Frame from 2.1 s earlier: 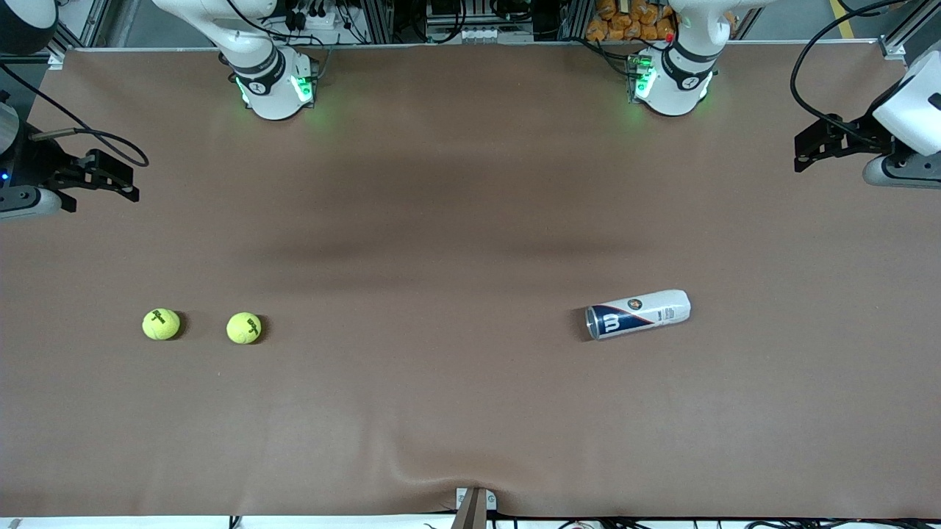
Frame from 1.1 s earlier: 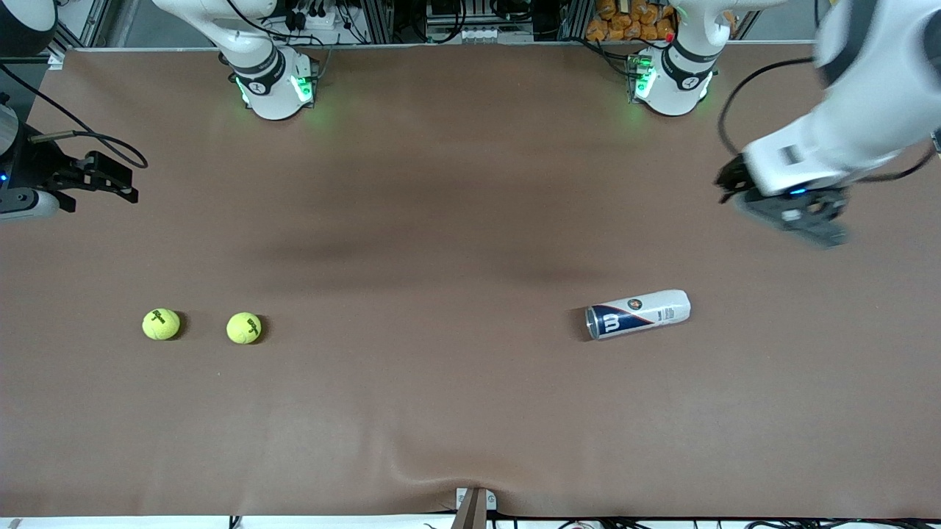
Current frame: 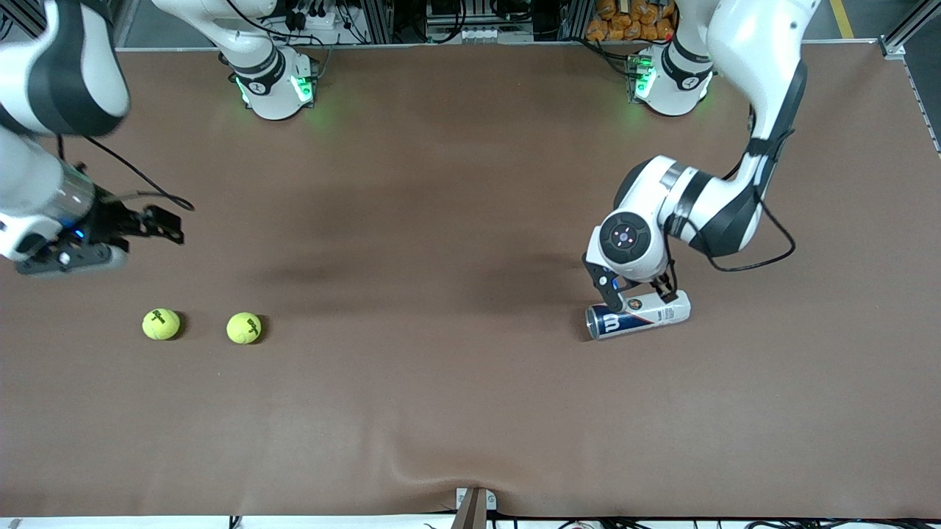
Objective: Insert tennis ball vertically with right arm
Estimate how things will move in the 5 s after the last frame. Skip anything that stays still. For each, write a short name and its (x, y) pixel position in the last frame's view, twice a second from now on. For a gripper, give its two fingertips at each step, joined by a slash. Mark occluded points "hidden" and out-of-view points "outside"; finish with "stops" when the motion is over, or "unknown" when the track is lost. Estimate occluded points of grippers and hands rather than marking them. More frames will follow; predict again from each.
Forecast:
yellow tennis ball: (244, 328) (244, 328) (244, 328) (244, 328) (246, 332) (246, 334) (246, 336) (245, 338) (244, 339) (226, 328) (208, 314)
white and blue tennis ball can: (638, 313) (638, 313) (638, 314) (640, 318) (640, 319) (638, 320) (636, 321) (633, 322) (602, 318) (561, 325) (520, 329)
robot's left gripper: (643, 251)/(666, 287) (634, 277)/(652, 313) (627, 292)/(643, 329) (629, 300)/(643, 336) (628, 305)/(643, 341) (630, 308)/(644, 343) (632, 314)/(642, 338) (624, 314)/(634, 338) (591, 307)/(605, 330) (552, 310)/(571, 332) (508, 315)/(530, 336)
robot's right gripper: (129, 247)/(179, 239) (180, 297)/(224, 291) (207, 317)/(249, 312) (227, 321)/(265, 317) (228, 327)/(266, 323) (230, 331)/(267, 327) (229, 336)/(266, 332) (228, 337)/(264, 336) (234, 339)/(260, 338) (216, 330)/(245, 328) (196, 311)/(228, 307)

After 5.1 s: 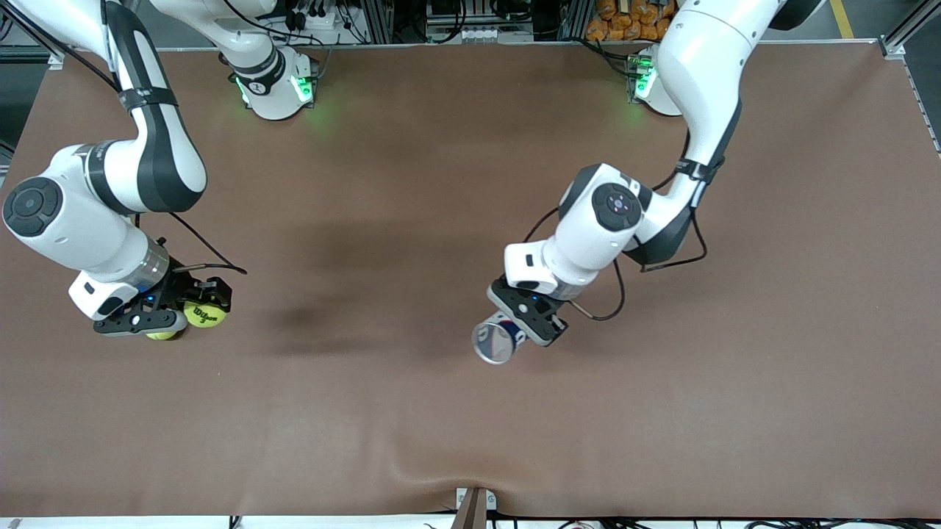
yellow tennis ball: (204, 312) (192, 310) (213, 300) (285, 267) (349, 243) (367, 256) (378, 270) (389, 277) stops
white and blue tennis ball can: (513, 329) (441, 308) (417, 290) (407, 278) stops
robot's left gripper: (499, 317)/(522, 339) (427, 304)/(449, 324) (396, 293)/(417, 313) (383, 279)/(404, 300) (384, 277)/(405, 298) (390, 282)/(410, 303) (389, 282)/(411, 304) (390, 282)/(411, 304) (388, 280)/(410, 301) stops
robot's right gripper: (194, 311)/(226, 307) (177, 312)/(212, 307) (185, 307)/(221, 303) (277, 259)/(311, 264) (342, 230)/(373, 241) (358, 250)/(388, 260) (369, 265)/(399, 274) (380, 274)/(408, 282) (387, 275)/(416, 283) (380, 274)/(419, 285) (375, 275)/(415, 287)

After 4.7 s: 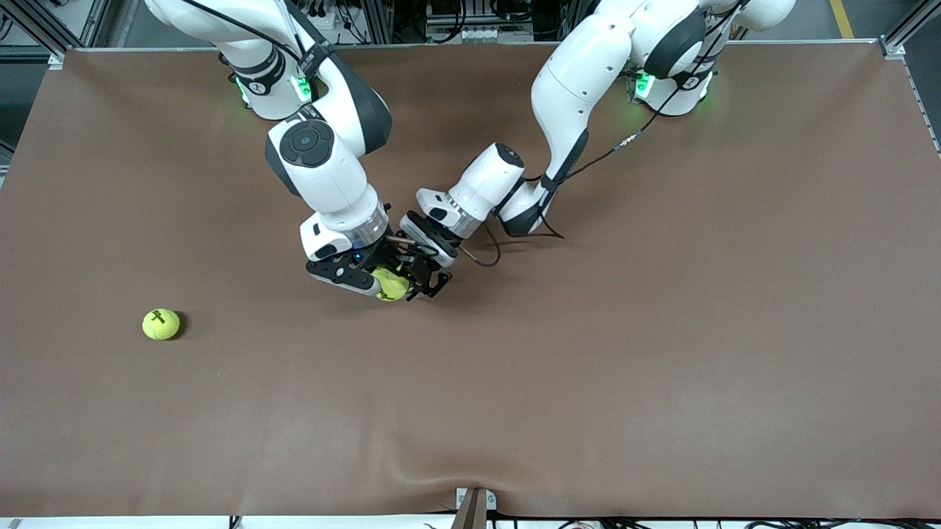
yellow tennis ball: (160, 323) (160, 323) (160, 323) (160, 323) (160, 323) (160, 323) (160, 323) (160, 323) (161, 324) (189, 313) (224, 297)
robot's right gripper: (378, 275)/(418, 286) (371, 270)/(412, 283) (361, 258)/(403, 271) (301, 262)/(348, 268) (156, 295)/(206, 290) (131, 326)/(176, 320) (131, 330)/(175, 323) (131, 326)/(173, 320) (142, 329)/(182, 324) (146, 332)/(175, 328) (171, 322)/(200, 316)

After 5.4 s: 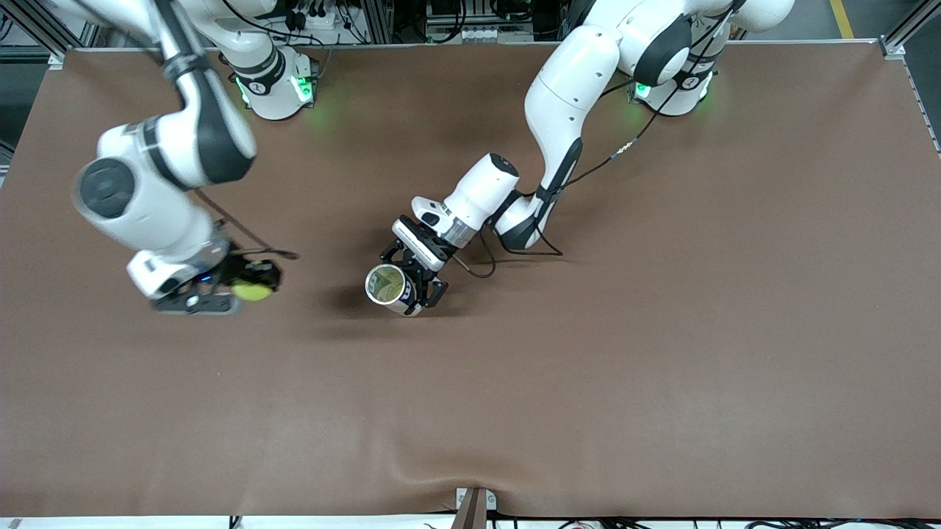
yellow tennis ball: (251, 285) (307, 274) (362, 263) (376, 268) (384, 275) (388, 279) (393, 282) (396, 285) stops
robot's left gripper: (376, 285)/(404, 314) (374, 285)/(402, 315) (377, 285)/(405, 314) (381, 285)/(408, 314) (383, 285)/(411, 314) (385, 290)/(407, 314) (384, 286)/(411, 314) (386, 285)/(414, 314) (392, 283)/(419, 311) (396, 277)/(424, 306) (409, 269)/(438, 297)
robot's right gripper: (245, 285)/(277, 286) (345, 246)/(375, 254) (361, 256)/(390, 265) (371, 270)/(399, 278) (374, 271)/(402, 279) (366, 268)/(406, 279) (349, 263)/(391, 274) (235, 219)/(287, 223) (104, 199)/(162, 191) (75, 205)/(133, 194) (82, 205)/(140, 192)

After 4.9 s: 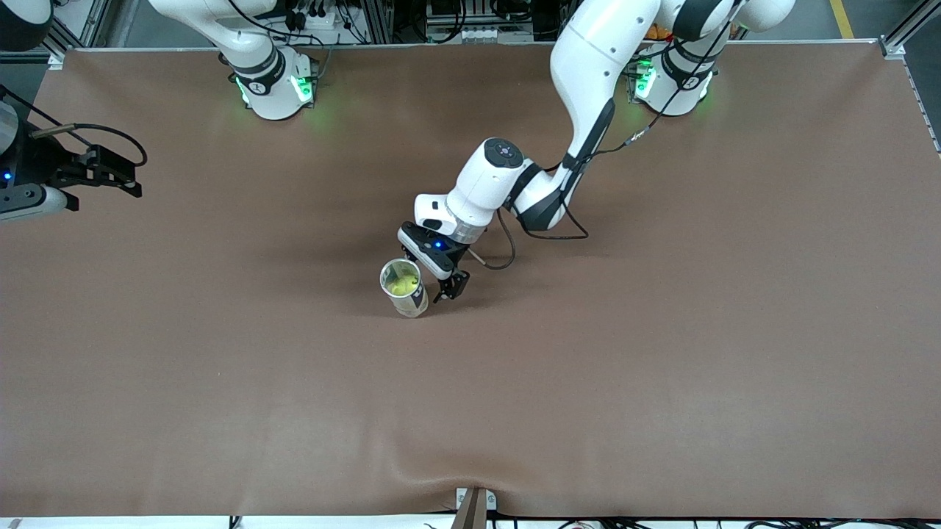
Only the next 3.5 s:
robot's left gripper: (405, 272)/(433, 301) (417, 253)/(447, 282) (478, 245)/(517, 273) (623, 265)/(676, 283) (745, 262)/(804, 268) (789, 232)/(848, 233) (800, 202)/(861, 202) (808, 182)/(872, 183)
robot's right gripper: (81, 205)/(138, 192) (77, 203)/(135, 191) (46, 195)/(109, 188) (34, 182)/(100, 178) (2, 171)/(69, 171) (13, 192)/(75, 193) stops

